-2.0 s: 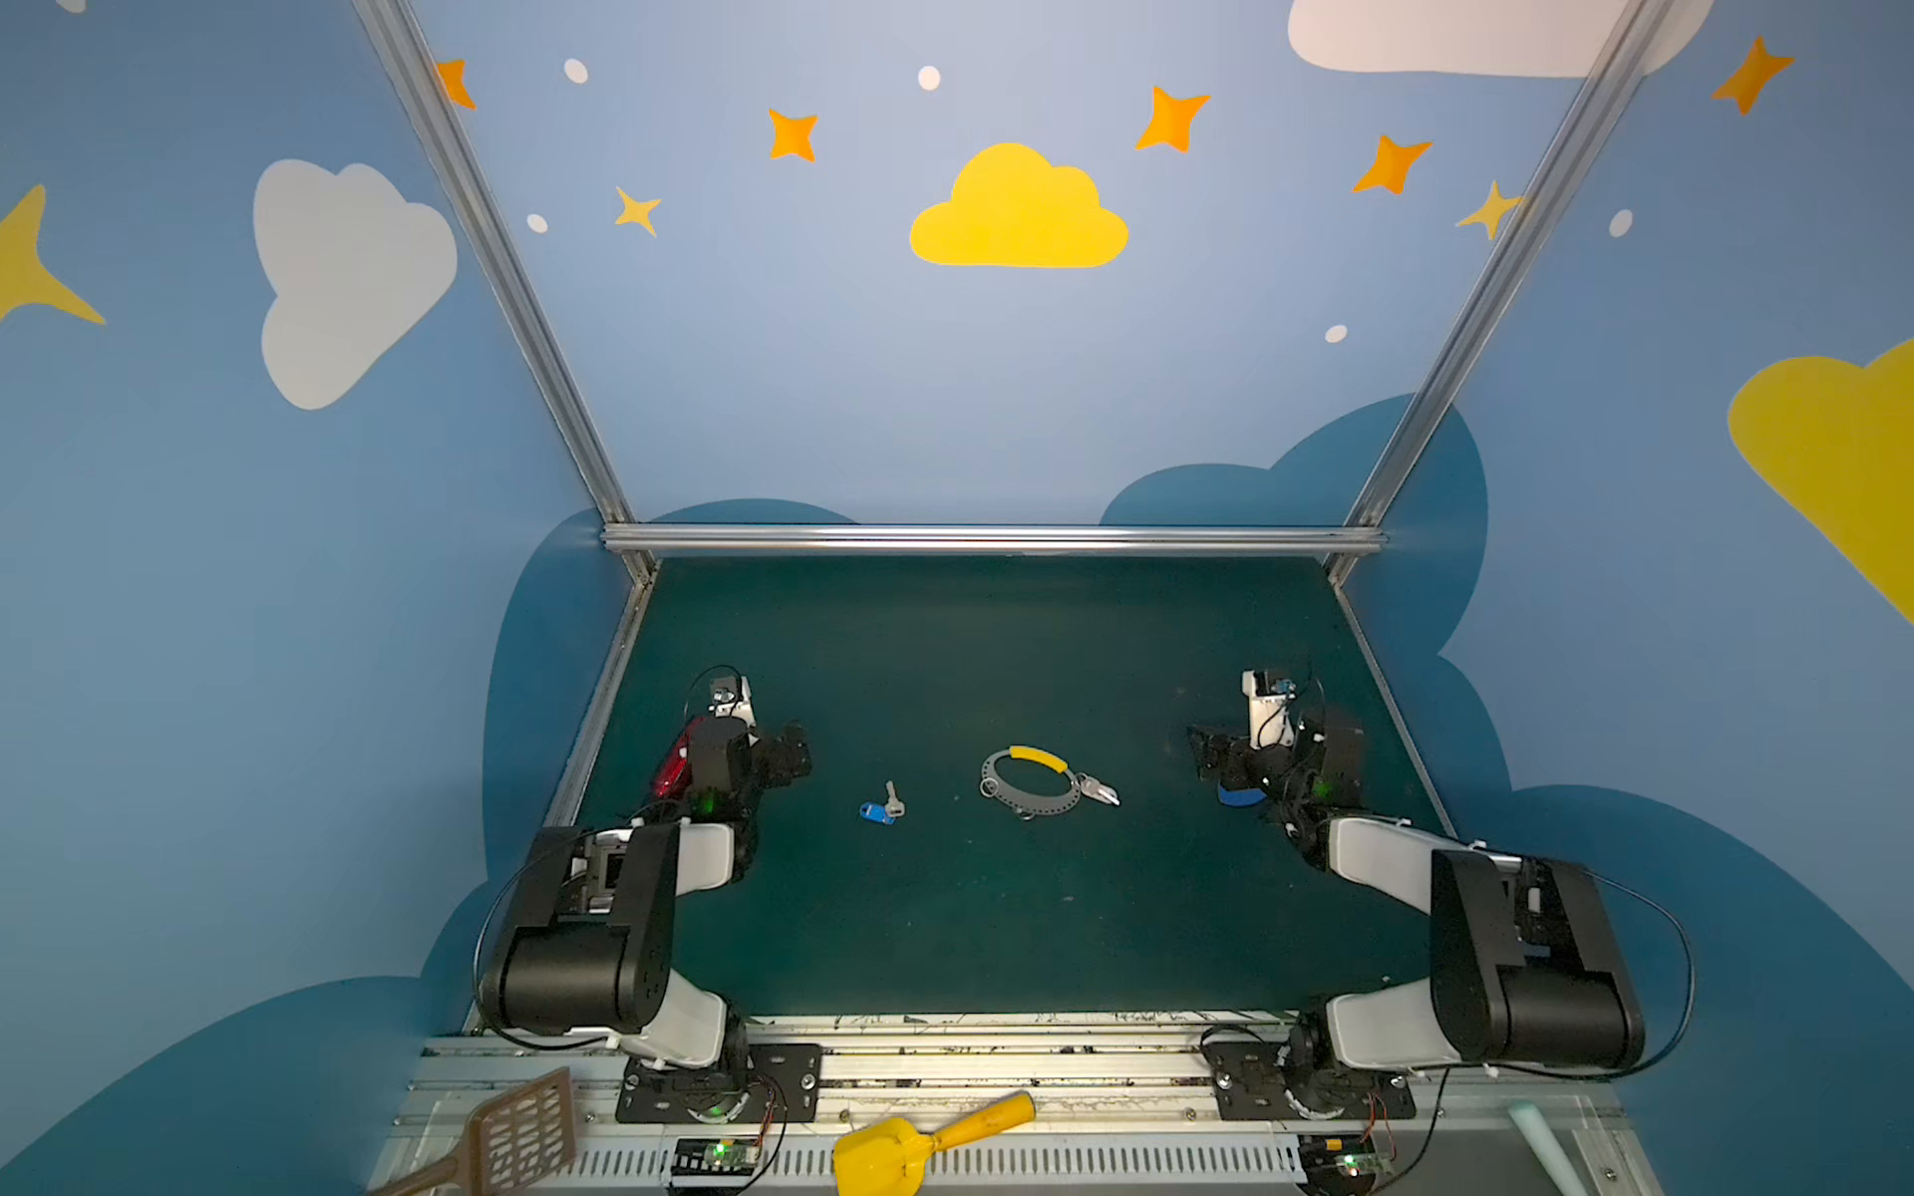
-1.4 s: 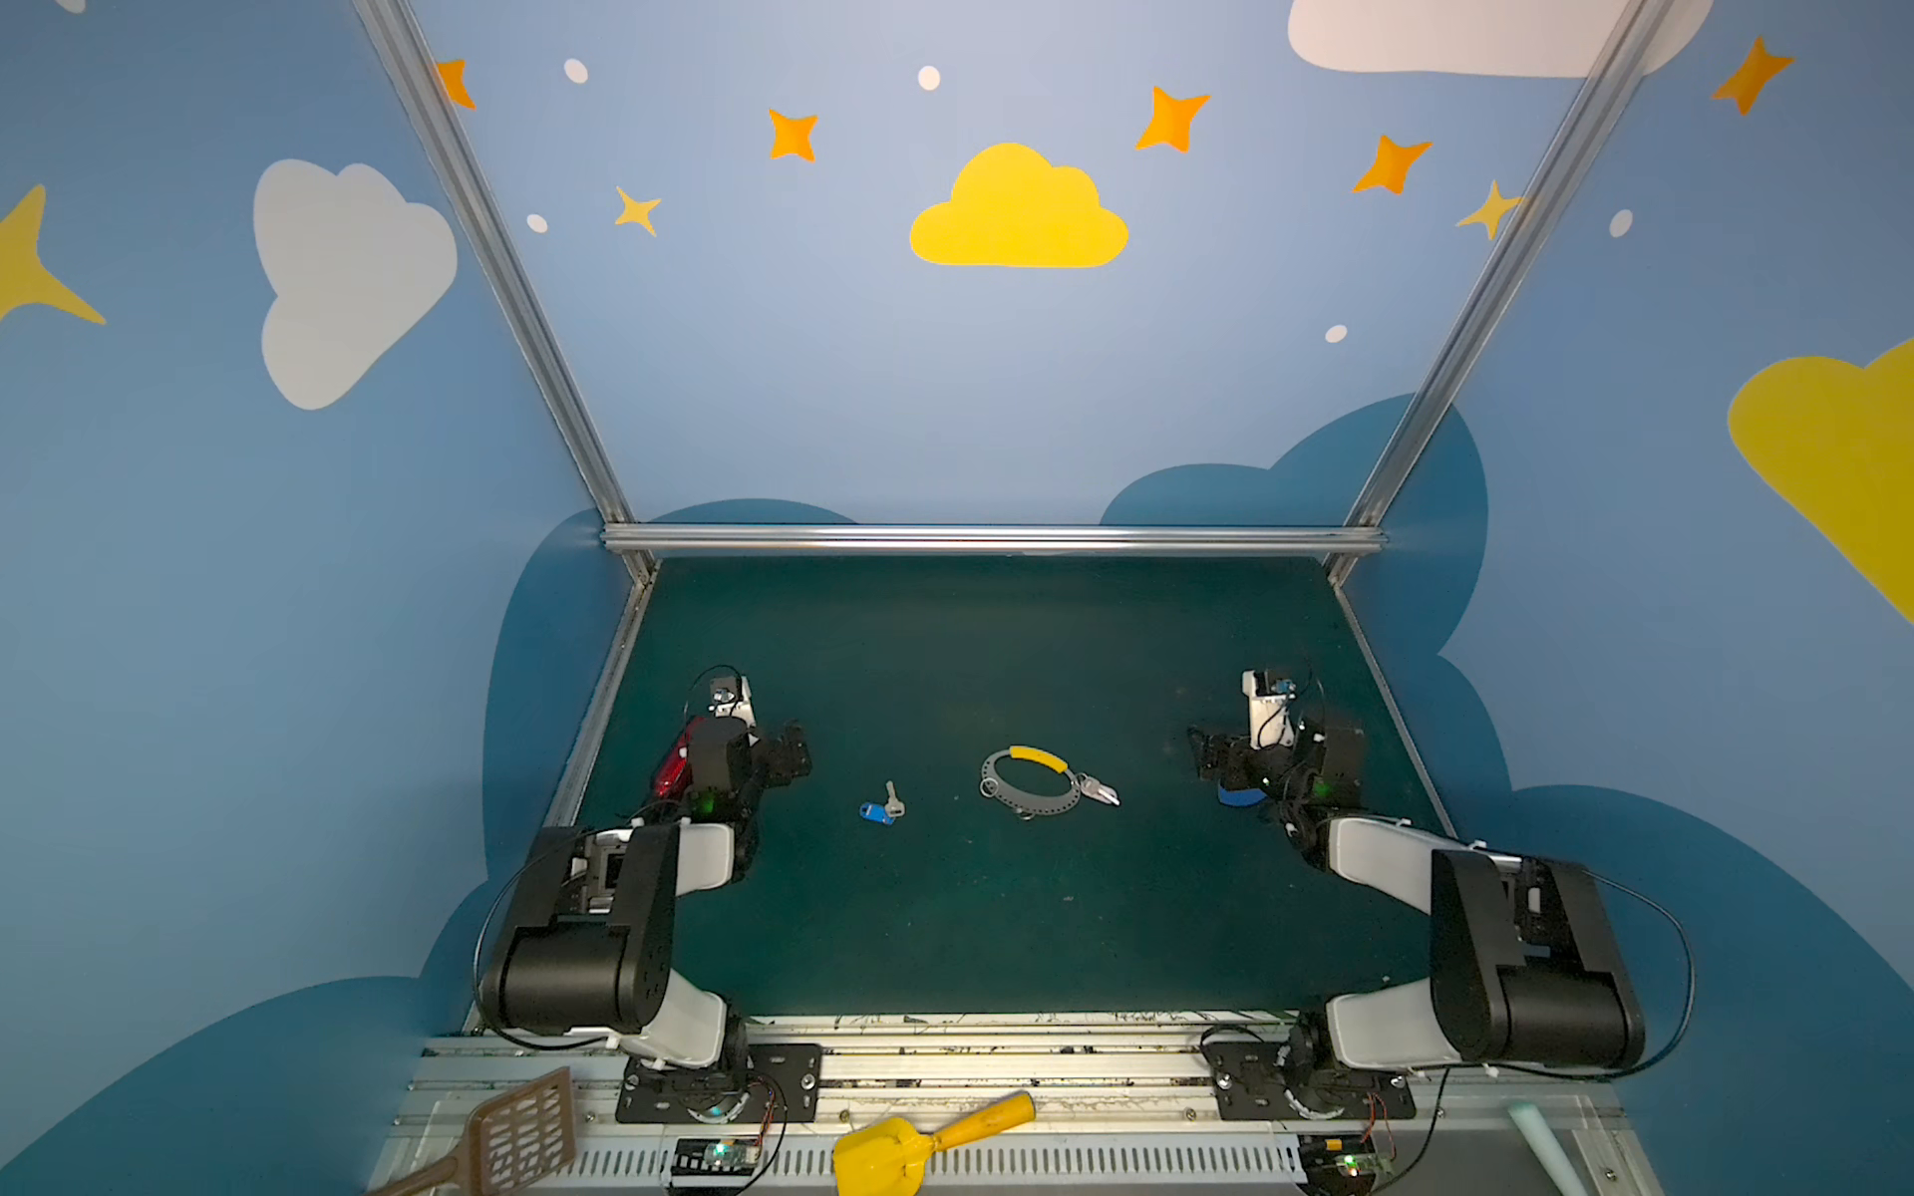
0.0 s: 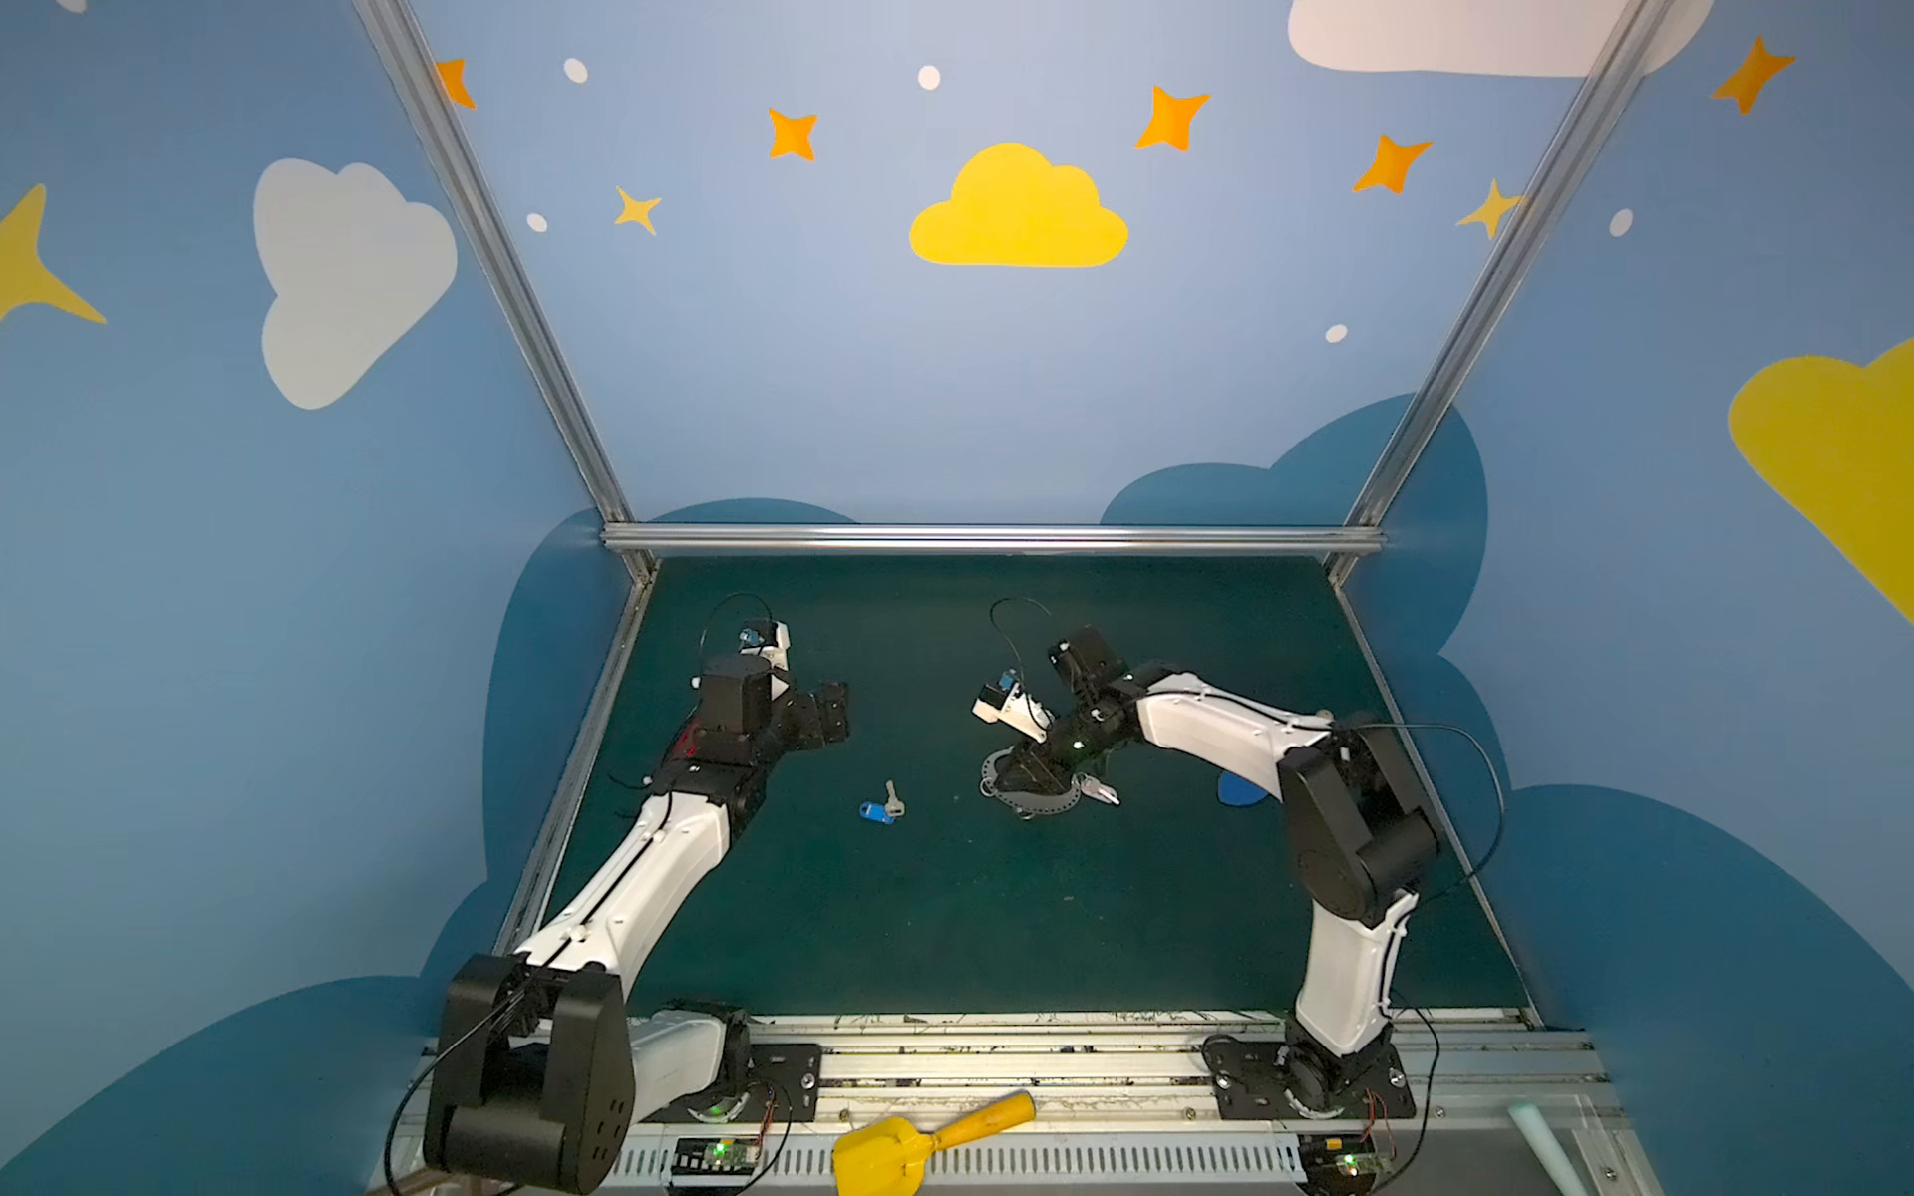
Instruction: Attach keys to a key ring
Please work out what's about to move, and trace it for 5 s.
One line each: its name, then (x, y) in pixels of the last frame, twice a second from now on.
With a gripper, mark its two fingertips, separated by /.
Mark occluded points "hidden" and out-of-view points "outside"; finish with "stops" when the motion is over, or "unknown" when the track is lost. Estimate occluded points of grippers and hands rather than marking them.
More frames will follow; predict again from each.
large metal key ring with yellow grip and tag: (1035, 783) (1035, 783) (1035, 783) (1035, 783) (1035, 782) (1035, 781) (1035, 780) (1035, 779) (1034, 773) (987, 754) (990, 759)
left gripper: (846, 688)/(849, 733) (864, 688)/(861, 733) (867, 694)/(861, 739) (867, 694)/(861, 739) (870, 695)/(864, 740) (872, 696)/(866, 741) (873, 697)/(867, 742) (879, 700)/(872, 745) (898, 720)/(883, 760) (953, 757)/(938, 774) (976, 759)/(964, 771)
right gripper: (996, 774)/(1020, 789) (987, 774)/(1008, 786) (987, 777)/(1005, 789) (987, 777)/(999, 789) (986, 774)/(996, 784) (984, 770)/(994, 779) (987, 771)/(993, 777) (987, 769)/(993, 775) (999, 756)/(1004, 763) (994, 716)/(994, 725) (1002, 739)/(1002, 748)

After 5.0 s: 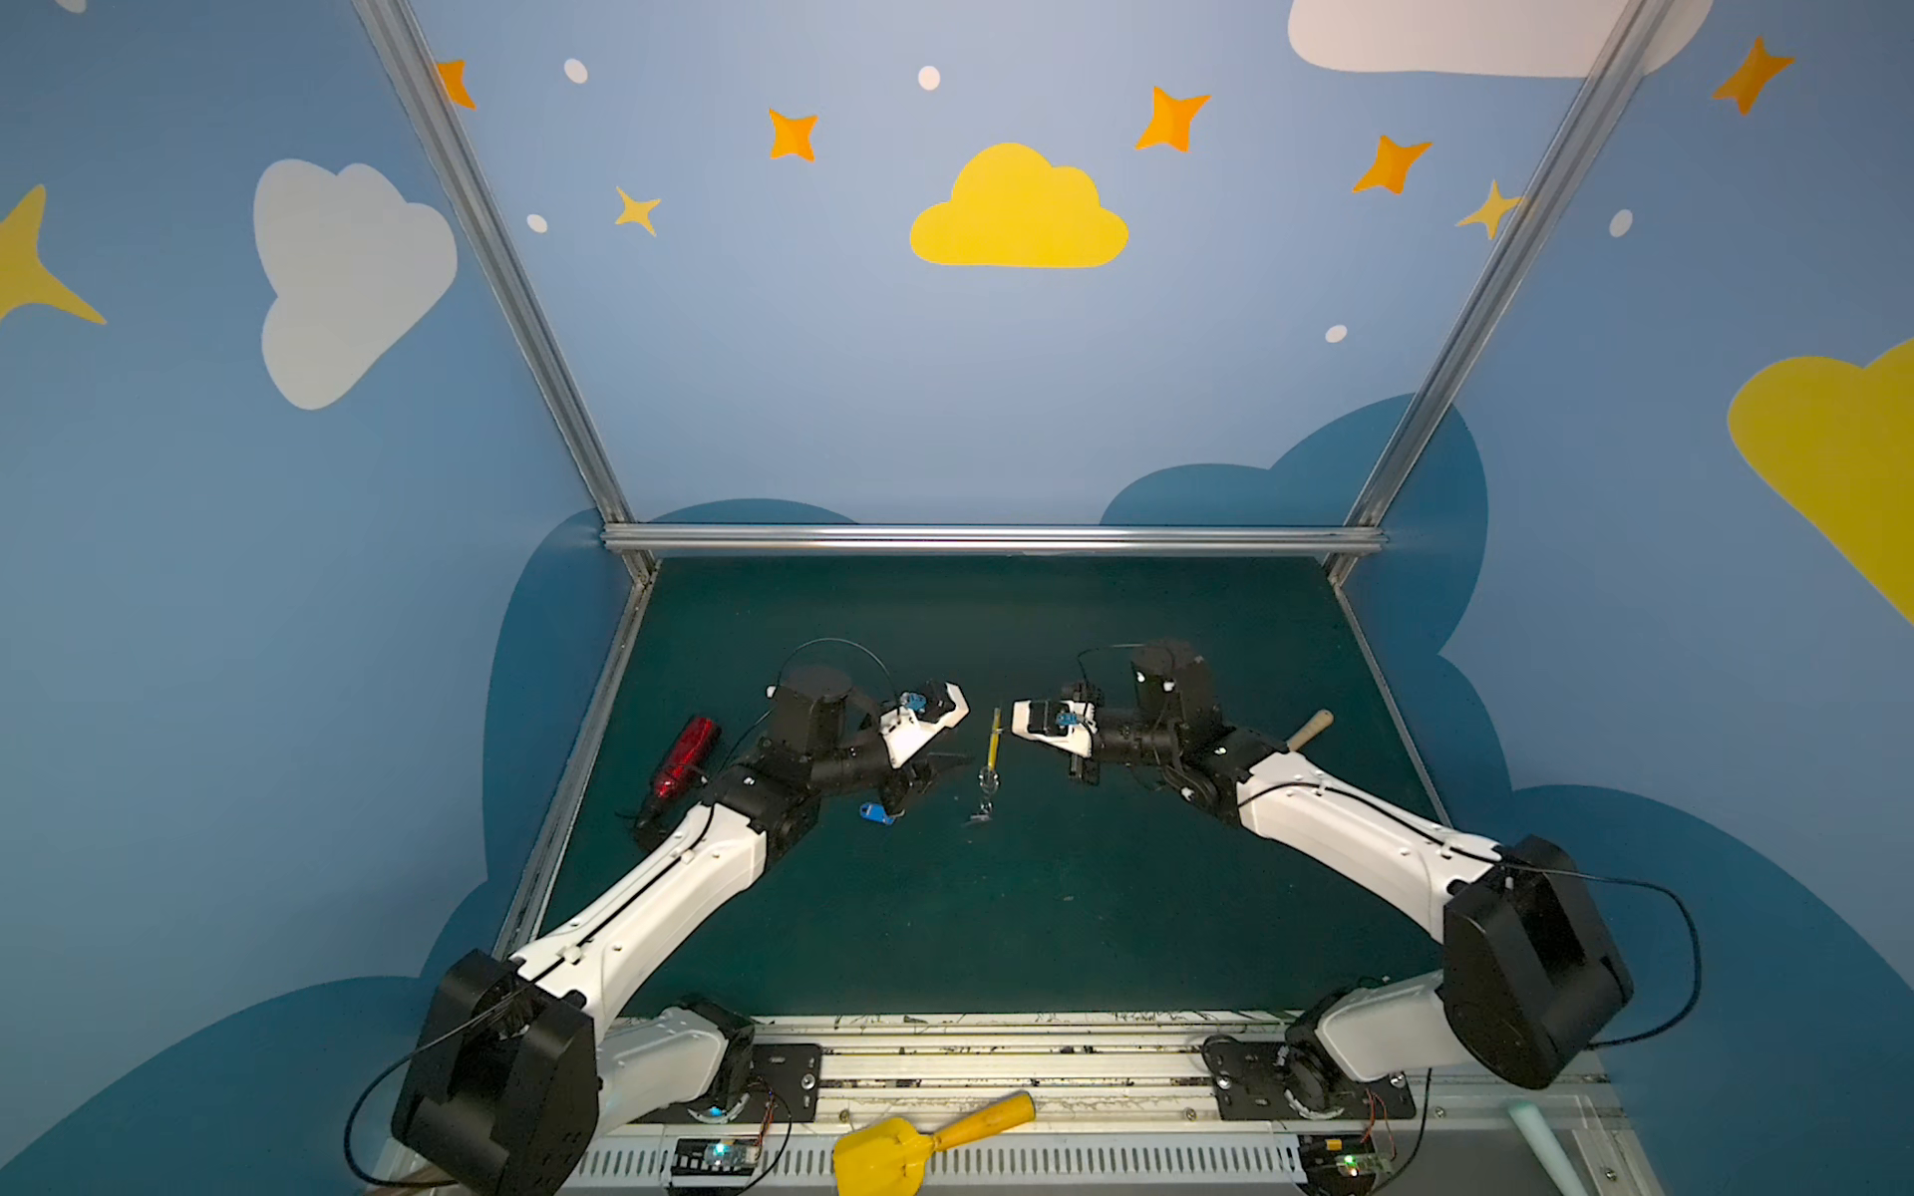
left gripper: (975, 759)/(963, 771) (993, 750)/(984, 768) (1014, 743)/(1008, 759) (1022, 739)/(1016, 754) (1018, 731)/(1012, 744) stops

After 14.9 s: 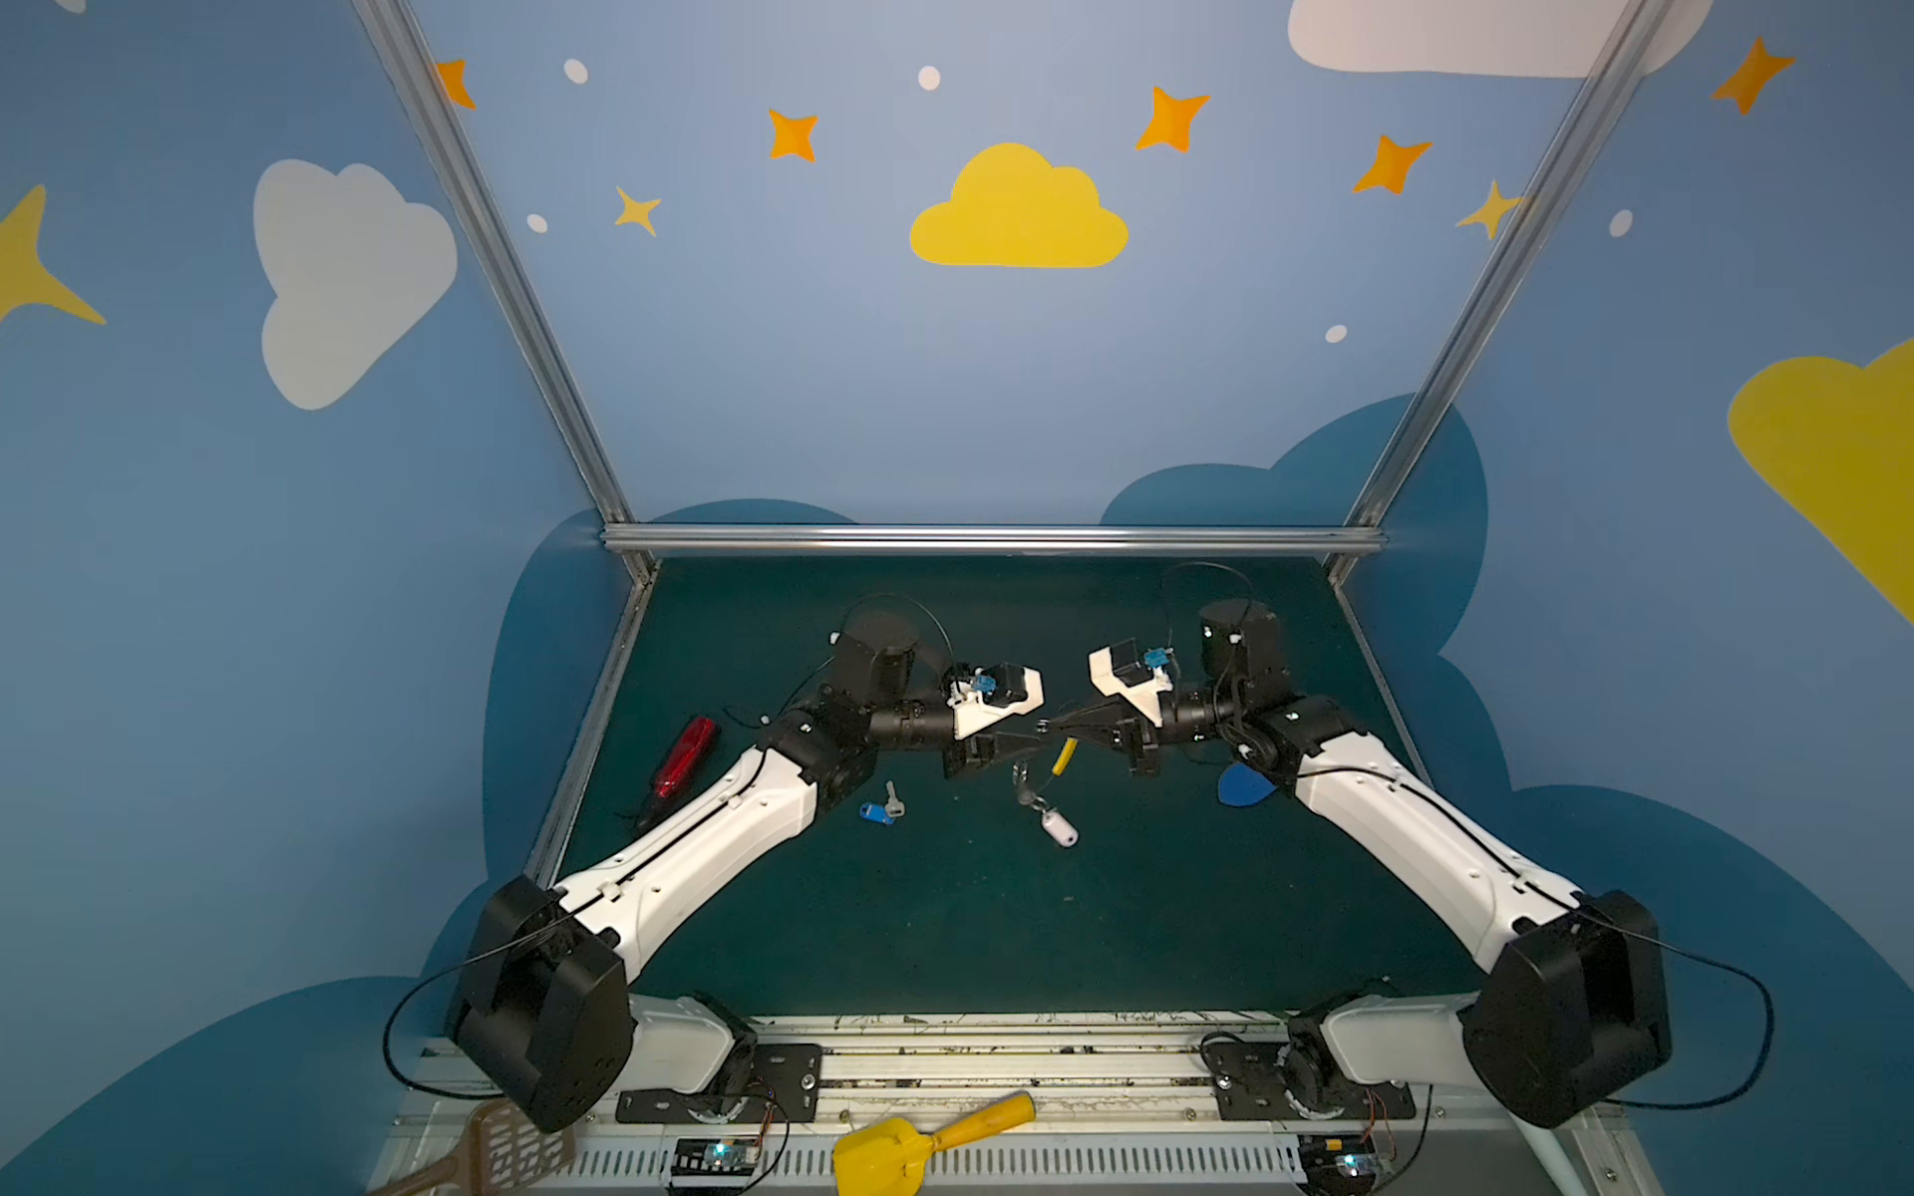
large metal key ring with yellow grip and tag: (1047, 762) (1054, 751) (1058, 767) (1050, 779) (1049, 783) (1054, 781) (1058, 785) (1055, 785) (1050, 785) (1032, 800) (1031, 794)
key with blue tag: (882, 807) (882, 807) (882, 807) hidden hidden hidden hidden hidden hidden (958, 784) (996, 781)
left gripper: (1047, 727)/(1041, 745) (971, 722)/(958, 745) (914, 767)/(895, 782) (900, 803)/(877, 813) (900, 815)/(879, 822) (898, 816)/(885, 820) (897, 816)/(888, 819) (901, 808)/(893, 812) (916, 787)/(911, 795) (954, 767)/(951, 775) (996, 760)/(993, 769)
right gripper: (1050, 718)/(1050, 727) (1054, 720)/(1054, 729) (1062, 742)/(1062, 751) (1063, 755)/(1063, 764) (1062, 756)/(1062, 765) (1062, 755)/(1062, 764) (1062, 753)/(1062, 762) (1062, 755)/(1062, 764) (1059, 759)/(1059, 768) (1042, 770)/(1042, 779) (1035, 761)/(1035, 770)

